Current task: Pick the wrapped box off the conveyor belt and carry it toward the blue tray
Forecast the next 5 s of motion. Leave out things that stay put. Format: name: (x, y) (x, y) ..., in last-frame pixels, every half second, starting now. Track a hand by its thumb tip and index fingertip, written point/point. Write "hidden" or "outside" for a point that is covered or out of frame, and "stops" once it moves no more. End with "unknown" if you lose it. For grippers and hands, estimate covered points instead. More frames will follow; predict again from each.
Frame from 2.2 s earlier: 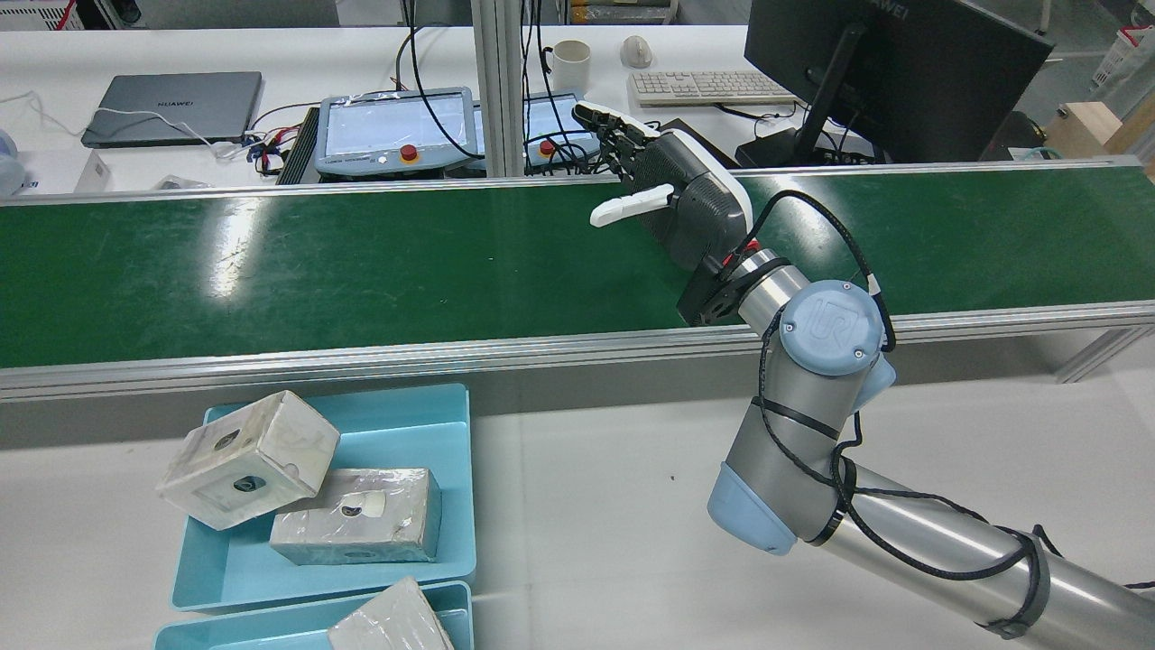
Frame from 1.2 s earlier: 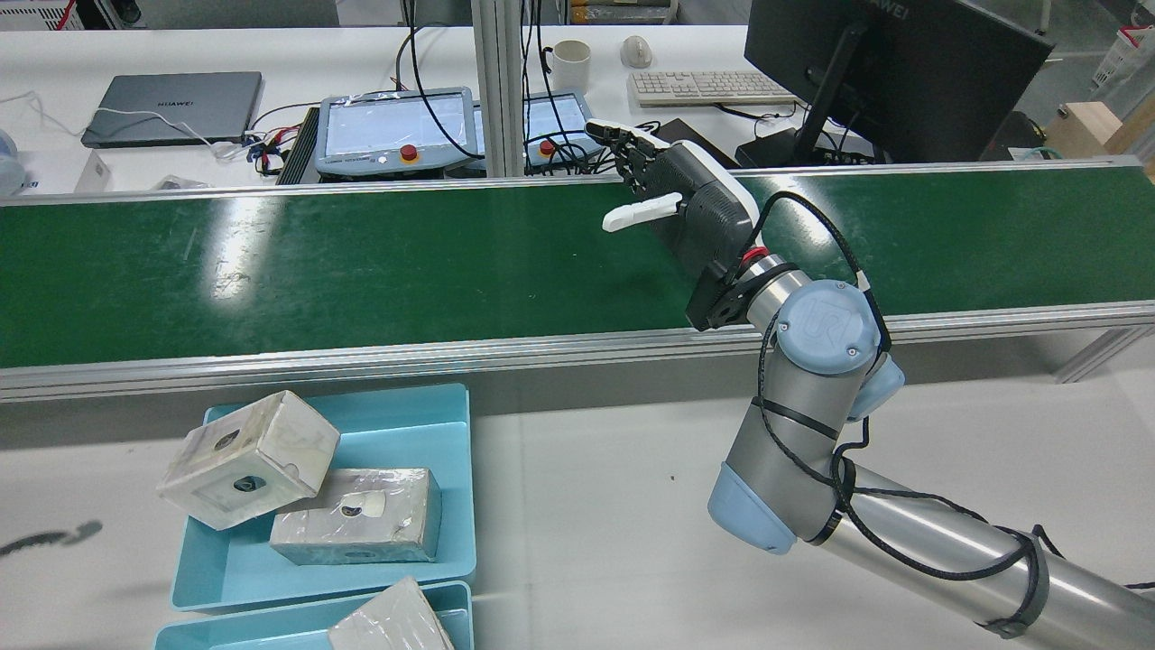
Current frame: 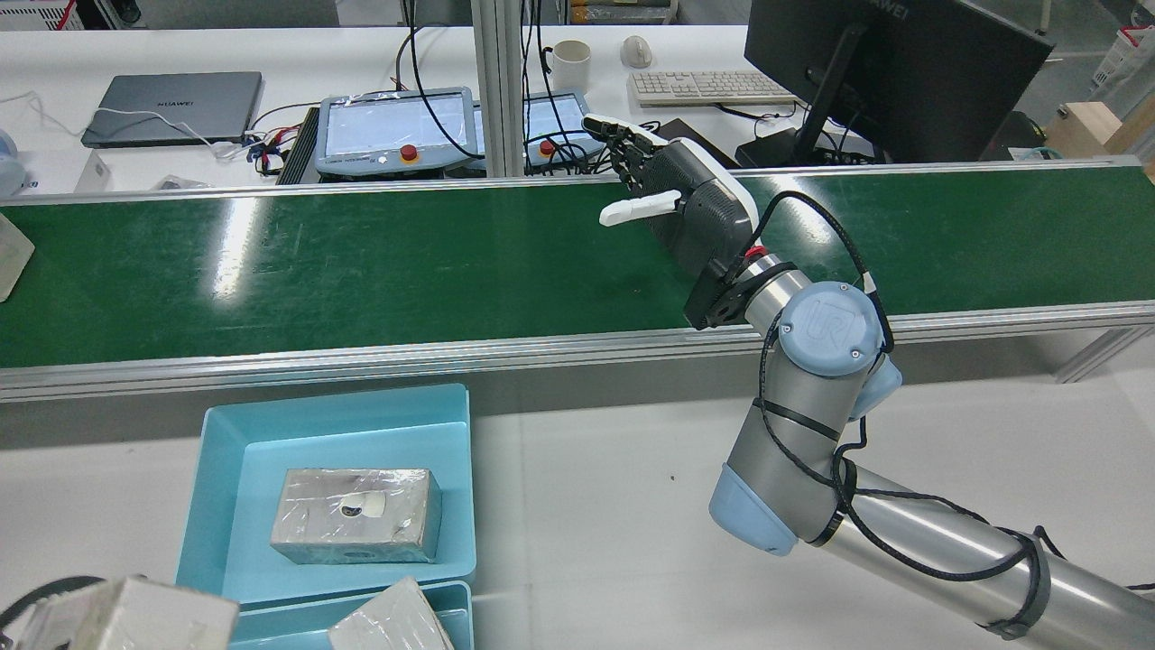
white plastic-wrapped box: (0, 246) (19, 227) (51, 218) (68, 216) (126, 213) (164, 212) (207, 210) (251, 208) (315, 204) (352, 202) (409, 201)
white plastic-wrapped box: (134, 628) (310, 648) (310, 648) (309, 648) (290, 647) (294, 645) (296, 645) (296, 645) (301, 645) (289, 646) (234, 648)

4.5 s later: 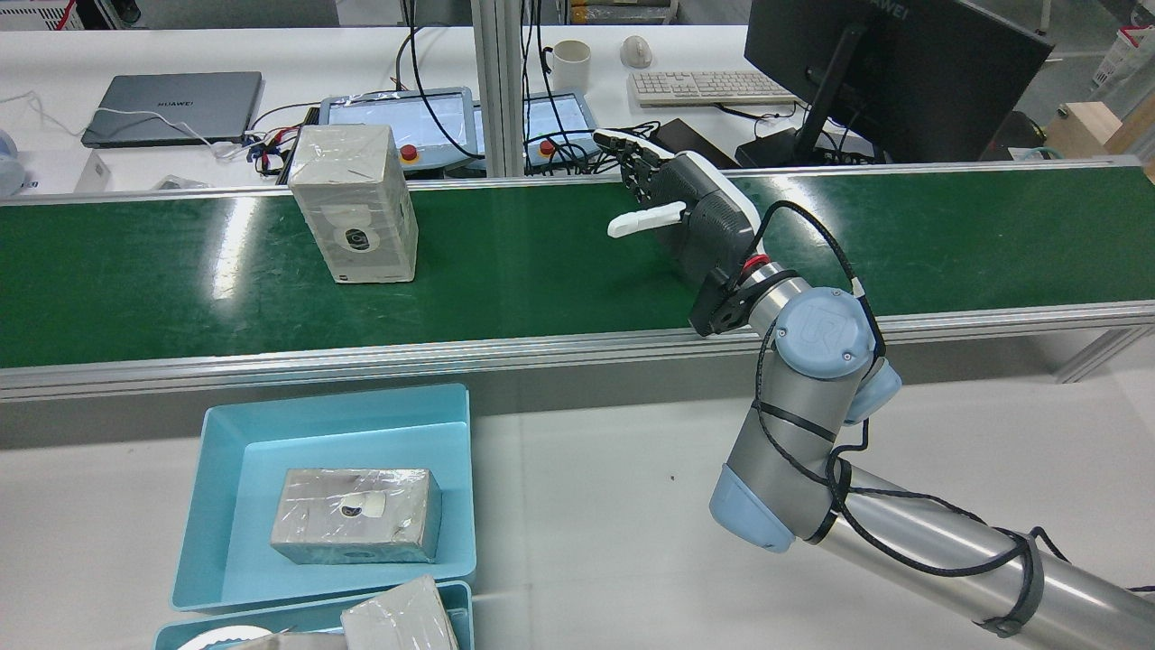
white plastic-wrapped box: (354, 202) (412, 201) (458, 199) (498, 197) (562, 195) (592, 196) (601, 194) (566, 168) (527, 166) (378, 278) (247, 379)
white plastic-wrapped box: (289, 646) (231, 648) (225, 648) (284, 647) (300, 642) (301, 641) (302, 640) (310, 634) stops
five-fingered robot hand: (610, 231)/(596, 134) (590, 216)/(589, 134) (588, 225)/(588, 137) (588, 232)/(588, 140) (590, 234)/(590, 142) (588, 229)/(587, 153) (583, 221)/(583, 155) (554, 171)/(567, 122) (523, 160)/(539, 114) (371, 274)/(386, 212) (236, 381)/(245, 295)

